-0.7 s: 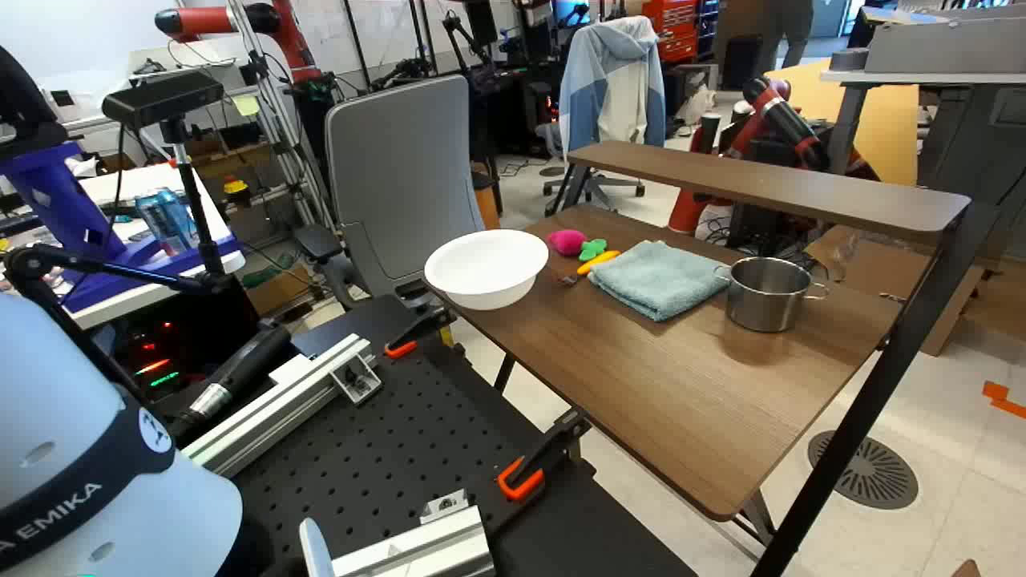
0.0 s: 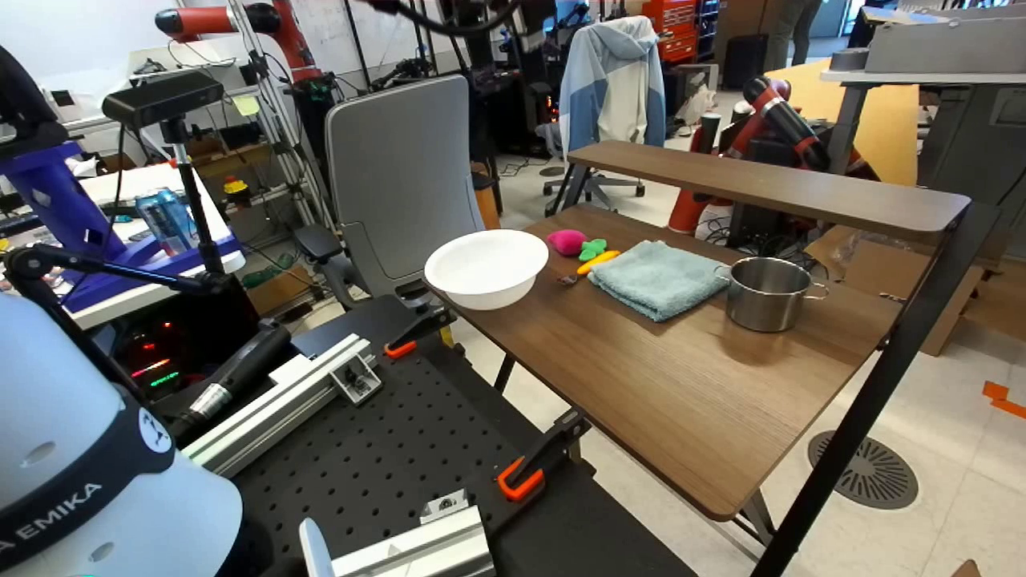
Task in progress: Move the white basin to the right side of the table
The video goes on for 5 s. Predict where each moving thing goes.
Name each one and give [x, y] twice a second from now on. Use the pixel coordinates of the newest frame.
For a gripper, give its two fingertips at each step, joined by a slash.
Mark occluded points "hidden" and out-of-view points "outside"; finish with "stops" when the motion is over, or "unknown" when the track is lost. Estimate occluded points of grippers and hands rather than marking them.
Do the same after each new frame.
white basin: [486, 268] [486, 268] [486, 268] [486, 268] [486, 268] [486, 268] [486, 268] [489, 268] [494, 267] [496, 261] [514, 257]
gripper: [535, 79]/[487, 67] [532, 187]/[492, 167] [532, 227]/[500, 196] [548, 261]/[520, 226] [554, 290]/[528, 253] [537, 302]/[509, 267] [532, 305]/[511, 282] [526, 299]/[522, 295] [527, 297]/[525, 295] [528, 292]/[525, 290] [545, 287]/[542, 285]

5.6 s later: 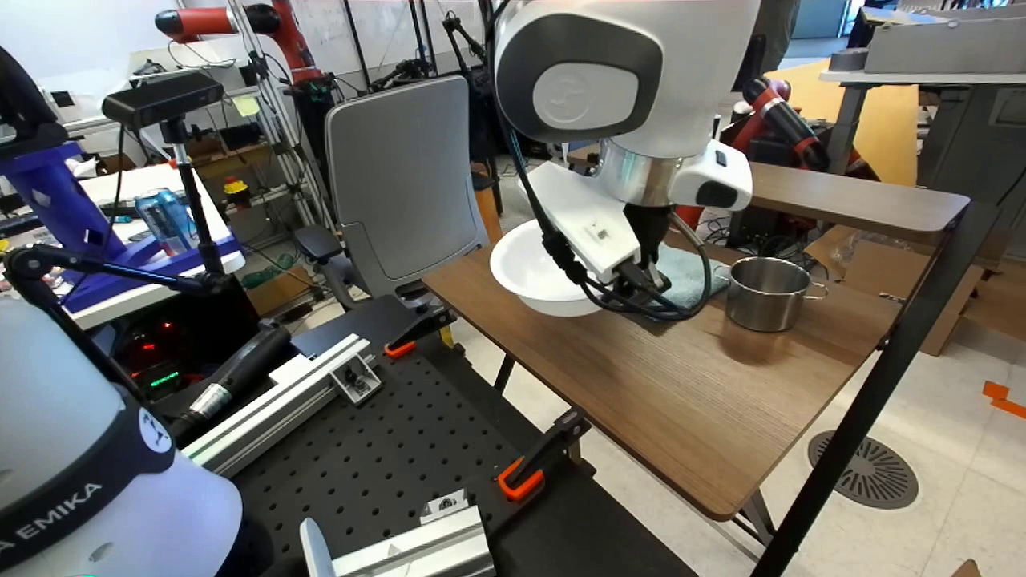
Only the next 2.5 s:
white basin: [561, 264] [619, 297] [664, 326] [689, 341] stops
gripper: [608, 307]/[604, 303] [663, 349]/[659, 344] [708, 397]/[705, 392] [727, 412]/[722, 405] [746, 433]/[717, 384] [827, 479]/[772, 385]

